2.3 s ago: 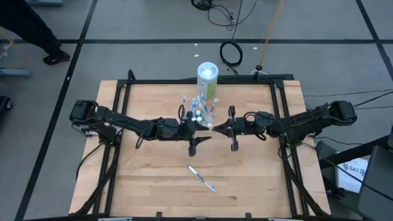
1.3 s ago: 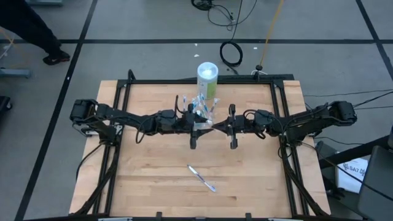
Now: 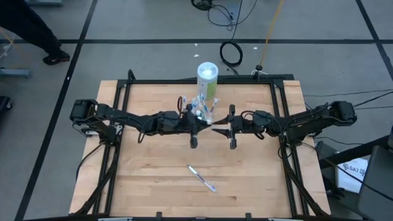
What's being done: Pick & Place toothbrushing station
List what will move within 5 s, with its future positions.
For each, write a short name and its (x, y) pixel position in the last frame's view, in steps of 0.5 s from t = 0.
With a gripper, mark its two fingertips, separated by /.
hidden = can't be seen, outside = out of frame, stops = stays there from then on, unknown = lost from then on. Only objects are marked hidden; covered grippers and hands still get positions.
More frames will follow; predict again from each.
small toothpaste tube: (201, 122) (195, 118) (190, 115) (190, 112) (190, 111) (188, 112) stops
robot's left gripper: (211, 124)/(211, 124) (189, 106)/(190, 107) (188, 109)/(188, 109) (188, 112)/(188, 112) (188, 112)/(188, 113) (184, 112)/(187, 114) (182, 113)/(187, 118) (184, 126)/(188, 131) (189, 139)/(191, 147) (201, 163)/(198, 171) (200, 173)/(197, 181)

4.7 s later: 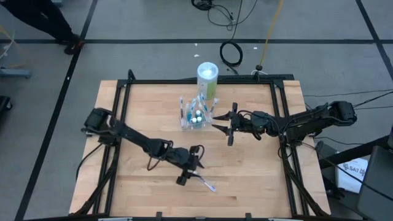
wrapped white and purple toothbrush: (201, 178) (201, 178) (204, 172) (204, 158) (203, 142) (211, 136) (212, 135) (212, 130) (215, 120) (219, 109) (219, 107)
robot's left gripper: (204, 168)/(200, 176) (199, 174)/(196, 181) (199, 170)/(199, 171) (192, 158)/(192, 159) (197, 143)/(197, 143) (208, 137)/(208, 138) (208, 135)/(208, 137) (206, 132)/(206, 134) (197, 121)/(201, 130) (195, 128)/(198, 138) (194, 131)/(196, 141)
robot's right gripper: (212, 124)/(213, 118) (212, 124)/(213, 119) (212, 124)/(213, 119) (212, 125)/(213, 119) (213, 141)/(211, 130) (213, 144)/(210, 134) (211, 137)/(211, 136) (209, 134)/(209, 133) (207, 125)/(207, 124) (218, 107)/(218, 106) (218, 105)/(218, 105)

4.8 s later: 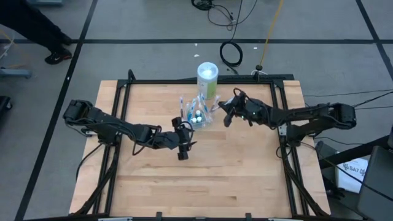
wrapped white and purple toothbrush: (220, 106) (217, 110) (214, 110) stops
robot's left gripper: (195, 131)/(197, 141) (194, 130)/(196, 140) (194, 126)/(196, 136) (194, 127)/(196, 137) (191, 126)/(192, 136) (171, 119)/(174, 129) (152, 110)/(154, 121) (141, 111)/(143, 121) (140, 112)/(141, 122) (150, 119)/(152, 129) (153, 120)/(154, 130)
robot's right gripper: (219, 103)/(219, 102) (216, 108)/(217, 108) (213, 108)/(213, 107) (210, 110)/(212, 106) (212, 112)/(216, 105) (224, 108)/(227, 101) (238, 107)/(241, 100) (246, 108)/(249, 100) (253, 109)/(256, 102) (250, 112)/(252, 106) (248, 114)/(251, 108)

